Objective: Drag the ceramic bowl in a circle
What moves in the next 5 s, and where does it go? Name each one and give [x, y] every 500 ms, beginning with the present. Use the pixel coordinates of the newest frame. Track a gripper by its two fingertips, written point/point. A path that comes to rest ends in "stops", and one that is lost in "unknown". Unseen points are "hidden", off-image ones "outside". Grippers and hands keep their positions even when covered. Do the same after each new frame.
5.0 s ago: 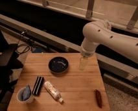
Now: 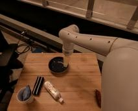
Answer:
black ceramic bowl: [58, 65] [59, 65] [60, 65] [61, 65] [61, 65] [62, 65] [63, 64] [63, 64] [64, 64] [65, 64] [66, 64]
robot's right gripper: [65, 66]/[68, 54] [65, 72]/[63, 60] [63, 71]/[63, 59] [62, 72]/[62, 60] [62, 72]/[62, 61] [61, 72]/[62, 61] [61, 74]/[62, 63] [62, 79]/[62, 68] [62, 78]/[62, 71] [63, 74]/[63, 73] [64, 72]/[64, 71]

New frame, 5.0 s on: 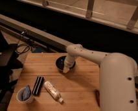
black ceramic bowl: [66, 64] [67, 63] [68, 63] [70, 62] [71, 62] [73, 61] [74, 61] [76, 60] [77, 60] [74, 61] [72, 68]
robot's right gripper: [64, 72]/[64, 71] [64, 70]/[64, 68] [64, 68]/[64, 67] [64, 68]/[64, 66] [73, 67]/[73, 66] [85, 69]/[87, 65] [86, 67]/[87, 66] [80, 67]/[81, 65] [75, 67]/[76, 65] [73, 67]/[73, 65] [71, 76]/[71, 73]

